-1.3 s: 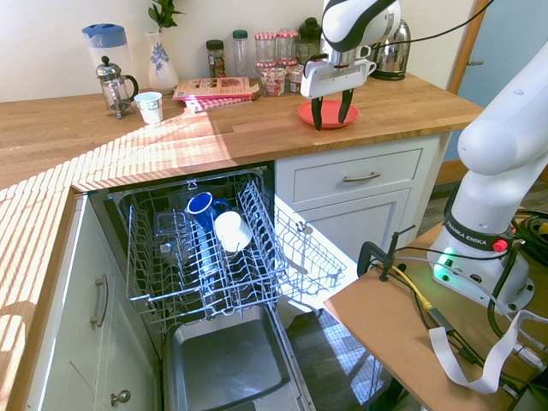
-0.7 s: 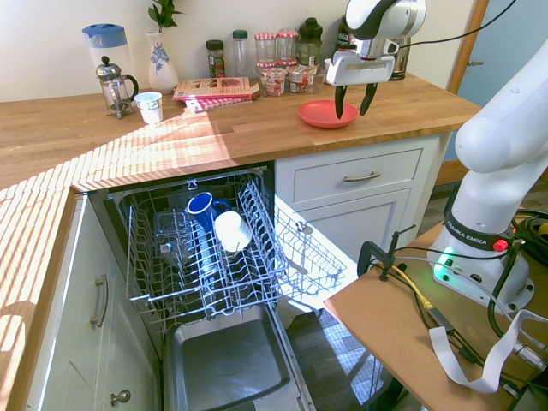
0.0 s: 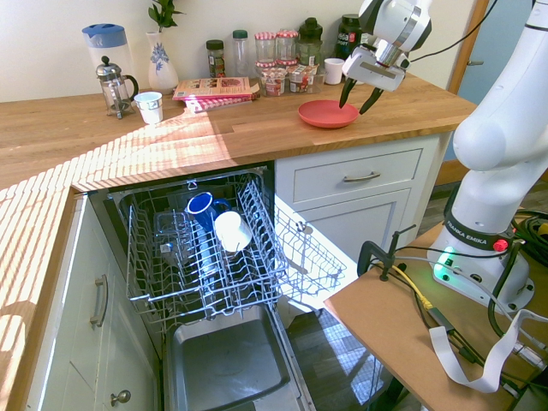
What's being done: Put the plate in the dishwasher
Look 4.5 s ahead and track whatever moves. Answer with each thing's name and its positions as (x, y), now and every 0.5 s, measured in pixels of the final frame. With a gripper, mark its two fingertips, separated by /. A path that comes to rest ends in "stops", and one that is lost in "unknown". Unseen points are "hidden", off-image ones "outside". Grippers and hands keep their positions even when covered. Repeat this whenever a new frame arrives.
red plate: (328, 114) (328, 114) (327, 114) (325, 115) (307, 114) (250, 103) (215, 144) (202, 227) (191, 260) (187, 259)
robot gripper: (341, 108)/(360, 114) (339, 109)/(358, 116) (342, 113)/(356, 116) (345, 116)/(352, 116) (330, 109)/(334, 108) (272, 83)/(275, 80) (225, 113)/(227, 110) (197, 198)/(199, 195) (172, 241)/(175, 237) (166, 240)/(169, 233)

